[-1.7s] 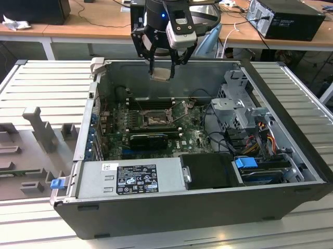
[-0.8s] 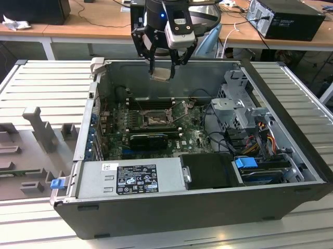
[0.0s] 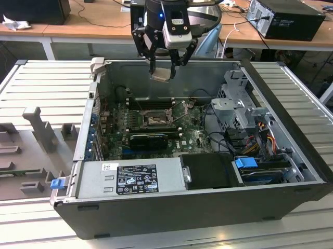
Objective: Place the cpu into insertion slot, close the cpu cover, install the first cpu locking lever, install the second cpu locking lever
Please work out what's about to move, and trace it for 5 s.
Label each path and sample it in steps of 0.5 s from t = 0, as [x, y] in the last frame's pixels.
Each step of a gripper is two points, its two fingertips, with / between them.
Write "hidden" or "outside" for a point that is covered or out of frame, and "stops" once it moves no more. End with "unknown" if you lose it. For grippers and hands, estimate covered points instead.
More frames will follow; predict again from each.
gripper: [171, 78]/[154, 74] [171, 78]/[155, 74] [171, 78]/[155, 74] [172, 79]/[155, 74] [171, 80]/[155, 75] [172, 81]/[156, 75] [172, 82]/[157, 75] [172, 83]/[158, 76] stops

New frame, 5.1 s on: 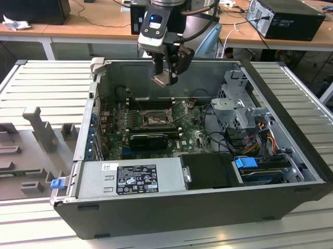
square silver CPU: [165, 78] [165, 78] [165, 78] [165, 79] [166, 79] [166, 80] [166, 81] [166, 82] [166, 83] stops
gripper: [172, 85]/[160, 76] [172, 85]/[160, 76] [171, 85]/[161, 76] [171, 86]/[162, 77] [171, 87]/[163, 77] [170, 88]/[164, 78] [170, 89]/[165, 78] [169, 90]/[166, 79] [169, 90]/[166, 80] stops

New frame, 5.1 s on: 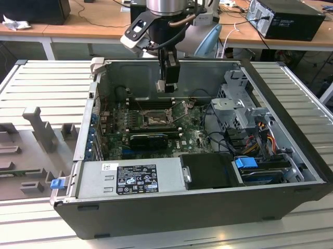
square silver CPU: [166, 86] [166, 86] [166, 87] [166, 88] [166, 90] [165, 91] [165, 93] stops
gripper: [169, 93]/[166, 82] [169, 94]/[166, 83] [169, 94]/[166, 84] [169, 95]/[166, 85] [168, 97]/[165, 86] [168, 99]/[165, 88] [168, 100]/[165, 89] stops

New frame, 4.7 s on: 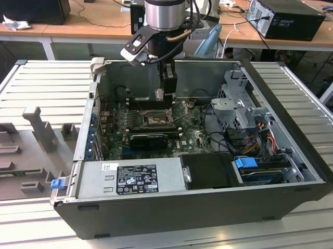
square silver CPU: [165, 94] [165, 95] [165, 96] [164, 98] [164, 99] [164, 101] [164, 102] [164, 103] stops
gripper: [167, 102]/[165, 91] [167, 102]/[165, 91] [167, 103]/[165, 92] [167, 104]/[164, 93] [166, 107]/[164, 96] [166, 108]/[164, 97] [166, 108]/[164, 98] [166, 109]/[164, 98] stops

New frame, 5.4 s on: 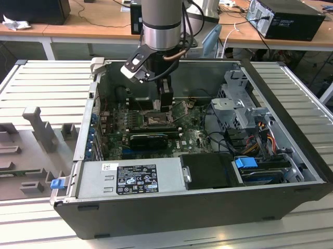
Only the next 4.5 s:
square silver CPU: [162, 105] [161, 107] [159, 109] [158, 111] [158, 113] [157, 115] stops
gripper: [165, 112]/[162, 101] [163, 114]/[161, 104] [161, 116]/[159, 105] [159, 118]/[158, 108] [158, 120]/[157, 110] [158, 122]/[157, 112] [158, 125]/[157, 114] stops

